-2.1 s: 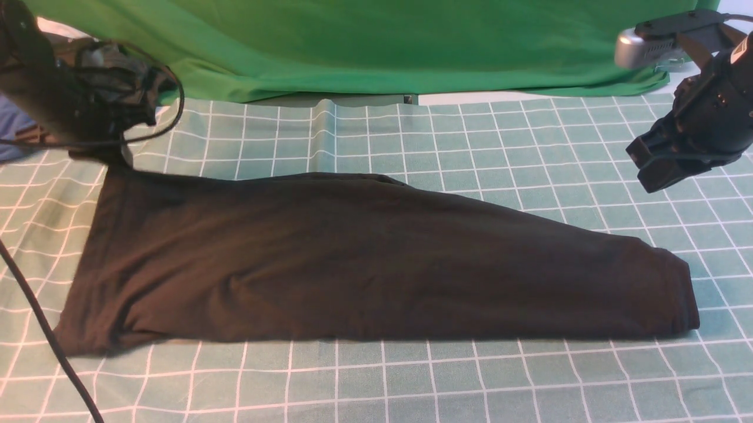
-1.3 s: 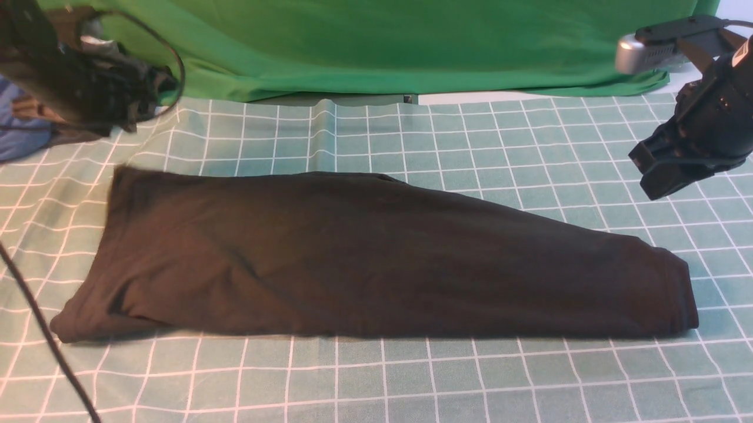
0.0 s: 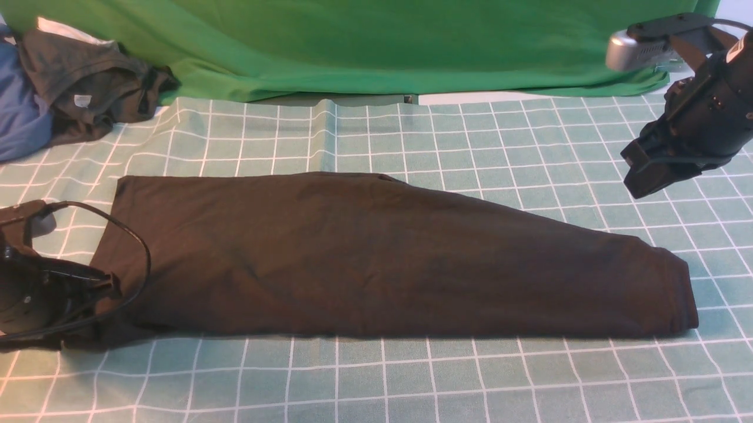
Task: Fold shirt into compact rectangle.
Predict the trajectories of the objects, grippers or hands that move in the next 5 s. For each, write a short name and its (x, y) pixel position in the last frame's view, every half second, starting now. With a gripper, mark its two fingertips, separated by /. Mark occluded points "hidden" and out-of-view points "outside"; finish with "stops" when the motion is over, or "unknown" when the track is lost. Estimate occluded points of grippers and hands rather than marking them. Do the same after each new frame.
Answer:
dark brown shirt: (355, 260) (351, 264) (351, 264) (353, 265) (360, 273) (361, 286) (360, 289) (389, 289) (442, 288) (428, 282) (385, 282)
robot's left gripper: (59, 341)/(92, 332) (51, 328)/(55, 328) (57, 326)/(61, 326) (65, 323)/(69, 322) (56, 331)/(60, 330) (34, 357)/(59, 352) (8, 255)/(51, 246) (82, 280)/(82, 280) (76, 269)/(77, 269) (60, 242)/(61, 242) (70, 237)/(70, 237)
robot's right gripper: (634, 188)/(642, 185) (634, 189)/(642, 185) (692, 270)/(725, 264) (654, 330)/(686, 325) (722, 302)/(726, 301) (723, 328)/outside (704, 264)/outside (670, 320)/(709, 319) outside (715, 174)/(719, 173) (353, 162)/(356, 162)

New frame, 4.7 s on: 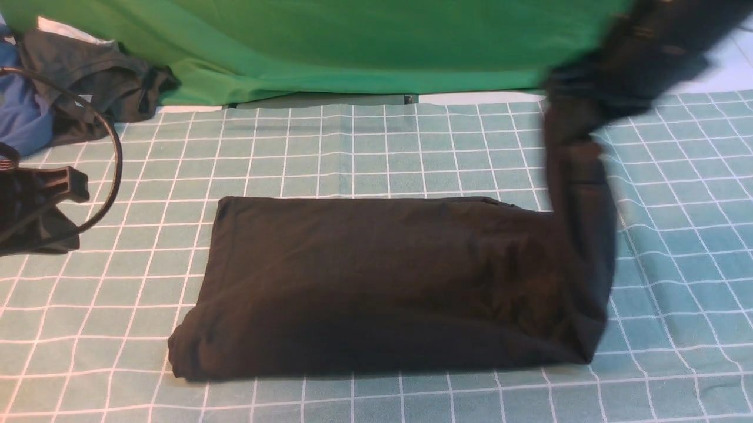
dark brown shirt: (407, 277) (371, 285) (349, 288) stops
robot's left gripper: (66, 238)/(67, 238) (70, 237)/(71, 237) (69, 237)/(70, 237) (106, 230)/(106, 230) (209, 287)/(221, 285) (213, 302)/(243, 297) (217, 260)/(218, 260) (210, 240)/(212, 240) (154, 220)/(192, 222) (242, 306)/(243, 307) (228, 317)/(229, 317)
robot's right gripper: (553, 132)/(556, 132) (277, 216)/(280, 215) (167, 305)/(219, 288) (419, 81)/(421, 80) (570, 238)/(572, 236) (561, 224)/(563, 223) (561, 223)/(562, 222) (554, 225)/(556, 224) (552, 226)/(554, 225) (550, 222)/(551, 221) (553, 228)/(554, 227)

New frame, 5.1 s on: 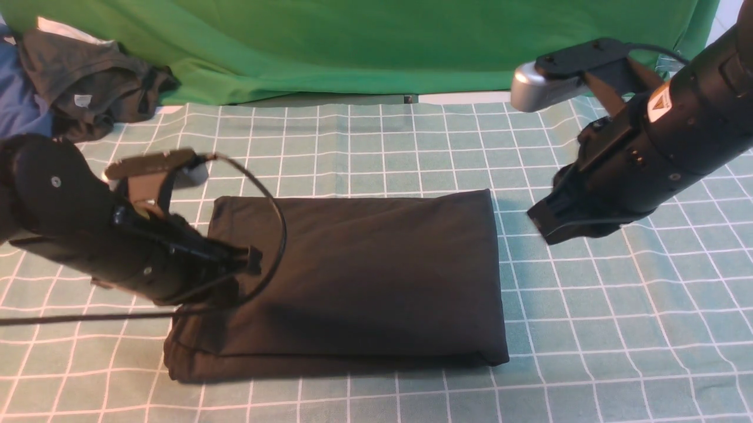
dark brown shirt: (345, 286) (345, 286) (345, 286) (345, 286) (345, 286) (346, 288) (368, 279) (390, 271) (412, 262) stops
robot's left gripper: (229, 295)/(230, 295) (222, 353)/(222, 353) (210, 328)/(211, 328) (169, 296)/(170, 296) (118, 304)/(119, 304) (114, 305)/(115, 305) (113, 305)/(115, 305) (106, 297)/(107, 297) (103, 265)/(104, 265) (92, 211)/(94, 211) (84, 173)/(85, 173)
robot's right gripper: (546, 232)/(548, 231) (482, 320)/(483, 319) (506, 327)/(508, 326) (536, 198)/(540, 196) (483, 234)/(526, 224) (471, 243)/(479, 242) (527, 207)/(543, 204) (647, 71)/(650, 69) outside outside outside

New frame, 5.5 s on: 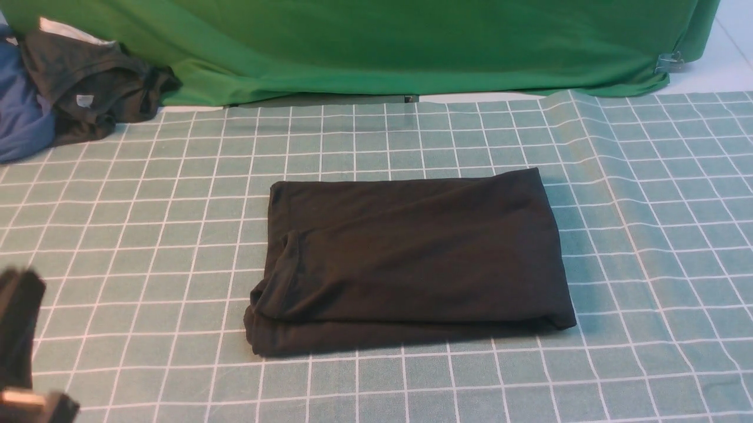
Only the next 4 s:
robot's left gripper: (22, 268)/(24, 268) (47, 358)/(49, 358) stops

